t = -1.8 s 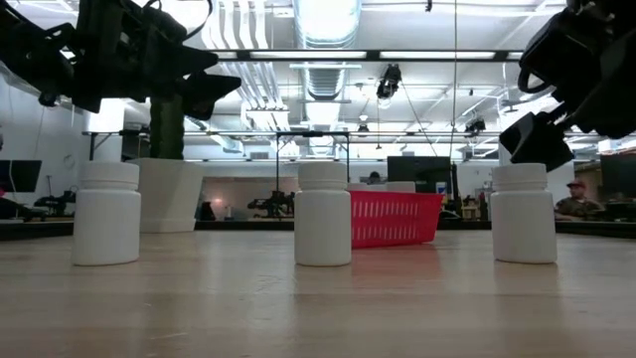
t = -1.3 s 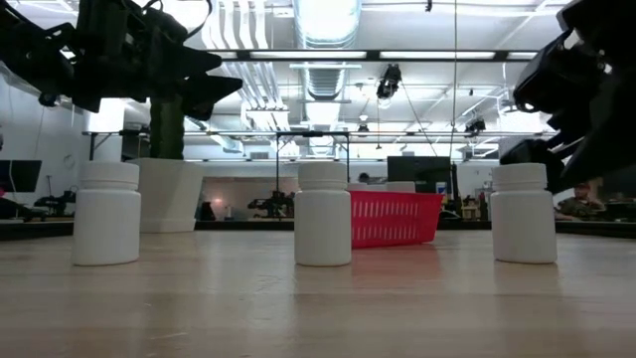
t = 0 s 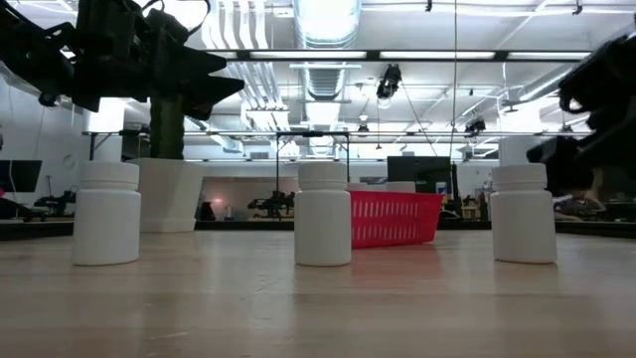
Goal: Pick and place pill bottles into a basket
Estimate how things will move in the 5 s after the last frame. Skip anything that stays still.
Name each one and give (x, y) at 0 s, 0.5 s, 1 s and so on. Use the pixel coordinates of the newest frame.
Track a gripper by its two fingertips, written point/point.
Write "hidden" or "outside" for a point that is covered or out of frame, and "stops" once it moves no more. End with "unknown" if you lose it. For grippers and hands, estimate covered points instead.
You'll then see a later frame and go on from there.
white pill bottle: (523, 214) (523, 214) (523, 214) (523, 214) (523, 214) (521, 214) (507, 208) (464, 170) (429, 101) (400, 90) (388, 94)
robot's left gripper: (244, 83)/(228, 63) (244, 78)/(228, 59) (244, 77)/(228, 58) (244, 78)/(228, 58) (244, 78)/(228, 58) (245, 73)/(228, 54) (245, 72)/(229, 53) (250, 71)/(235, 53) (281, 78)/(270, 66) (320, 66)/(311, 54) (345, 50)/(331, 36)
robot's right gripper: (574, 170)/(523, 189) (599, 197)/(536, 208) (587, 209)/(528, 217) (557, 228)/(504, 226) (543, 219)/(492, 219) (519, 244)/(480, 237) (503, 240)/(484, 237) (450, 190)/(439, 193) (421, 118)/(413, 125) (387, 103)/(383, 108) (377, 108)/(375, 111)

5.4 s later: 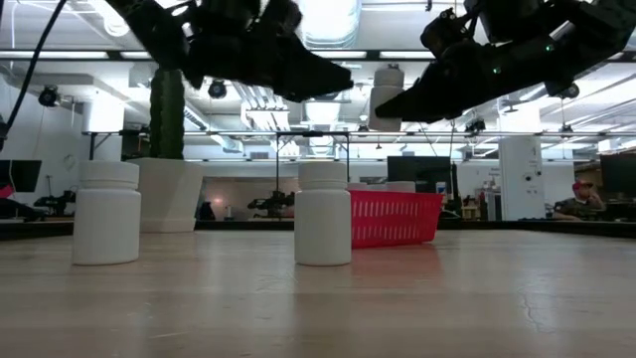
white pill bottle: (387, 100) (386, 100) (383, 99) (379, 99) (377, 96) (358, 108) (339, 117) (337, 118) stops
robot's left gripper: (353, 84)/(350, 75) (346, 58)/(339, 49) (355, 55)/(349, 46) (363, 74)/(355, 65) (357, 77)/(351, 70) (355, 79)/(349, 73) (340, 89)/(333, 84) (339, 93)/(333, 88) (334, 109)/(327, 105) (344, 104)/(339, 100) (344, 102)/(340, 99)
robot's right gripper: (375, 114)/(374, 117) (375, 115)/(373, 118) (371, 113)/(371, 116) (369, 113)/(368, 117) (365, 109)/(365, 114) (353, 126)/(353, 130) (328, 134)/(328, 138) (327, 130)/(328, 134) stops

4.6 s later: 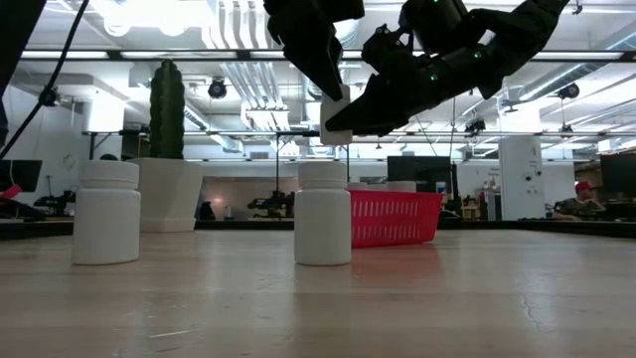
white pill bottle: (336, 115) (333, 117) (330, 118) (328, 128) (327, 139) (327, 149) (333, 152) (330, 143) (324, 150) (327, 161) (324, 173)
robot's left gripper: (344, 104)/(339, 100) (344, 102)/(340, 99) (337, 105)/(333, 102) (329, 112)/(325, 109) (332, 118)/(327, 113) (337, 137)/(332, 133) (339, 147)/(335, 144) (337, 127)/(333, 122) (334, 133)/(330, 127) (336, 151)/(331, 146) (337, 159)/(332, 155)
robot's right gripper: (327, 128)/(327, 132) (326, 128)/(326, 132) (326, 126)/(326, 132) (332, 123)/(331, 132) (368, 107)/(365, 114) (376, 83)/(376, 86) (382, 84)/(383, 87) stops

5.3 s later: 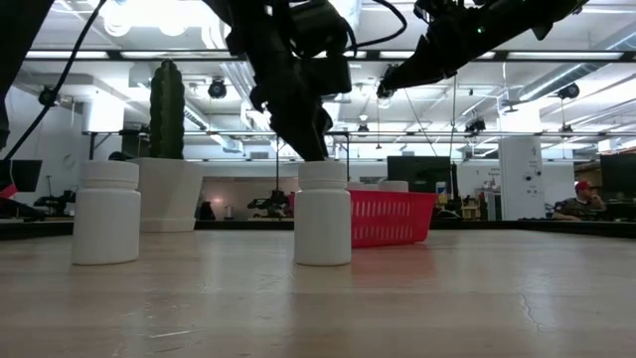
white pill bottle: (317, 189) (319, 205) (321, 209) stops
robot's left gripper: (328, 174)/(323, 172) (329, 179)/(322, 177) (333, 124)/(327, 117) (293, 78)/(288, 69) (250, 82)/(242, 73) (246, 85)/(235, 75) (240, 98)/(227, 88) (235, 102)/(222, 92) (235, 103)/(221, 93) (233, 108)/(219, 98) (233, 108)/(219, 99)
robot's right gripper: (383, 86)/(384, 88) (383, 86)/(384, 88) (383, 87)/(384, 88) (383, 95)/(384, 97) (411, 52)/(400, 65) (442, 31)/(417, 51) (400, 87)/(373, 110) (374, 75)/(355, 95) (360, 121)/(340, 131) (346, 126)/(326, 135) (346, 159)/(324, 164)

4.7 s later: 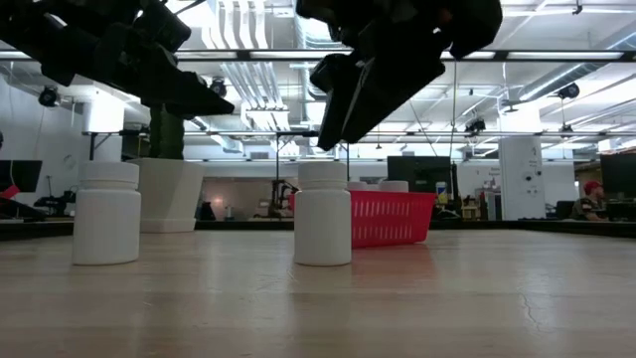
white pill bottle: (323, 214) (323, 214) (323, 214) (314, 223) (304, 234) (301, 235) stops
robot's left gripper: (233, 108)/(219, 98) (233, 108)/(219, 99) (233, 108)/(219, 99) (233, 109)/(219, 100) (232, 111)/(218, 102) (231, 112)/(217, 103) (230, 122)/(219, 117) (229, 129)/(220, 135) stops
robot's right gripper: (345, 140)/(324, 147) (342, 156)/(321, 162) (334, 157)/(312, 165) (326, 174)/(304, 178) (322, 171)/(301, 175) (309, 165)/(291, 170) (269, 117)/(282, 148) (253, 87)/(293, 139) (268, 102)/(315, 151) (279, 80)/(324, 120) (274, 127)/(324, 157)

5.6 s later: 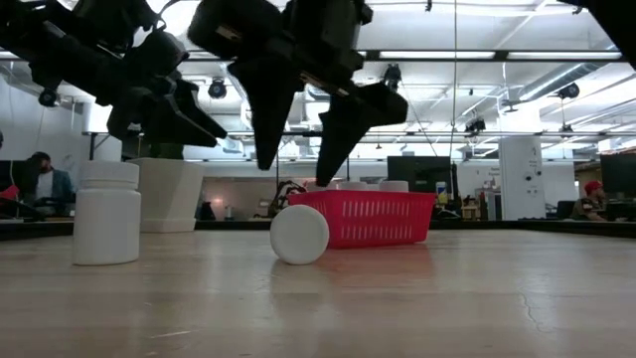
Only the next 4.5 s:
white pill bottle: (299, 235) (299, 235) (299, 235) (299, 235) (285, 221) (261, 198) (265, 159) (312, 97) (361, 39) (365, 14)
robot's left gripper: (226, 134)/(217, 141) (225, 136)/(216, 144) (225, 136)/(216, 144) (225, 136)/(216, 144) (225, 136)/(216, 144) (225, 136)/(216, 144) (225, 136)/(216, 143) (238, 87)/(218, 87) (246, 63)/(229, 60) (268, 52)/(251, 58)
robot's right gripper: (272, 170)/(322, 185) (277, 189)/(329, 199) (269, 191)/(323, 200) (262, 199)/(321, 211) (269, 244)/(330, 253) (277, 249)/(313, 256) (244, 155)/(269, 165) (304, 95)/(318, 97) (368, 58)/(379, 58) (343, 18)/(349, 32)

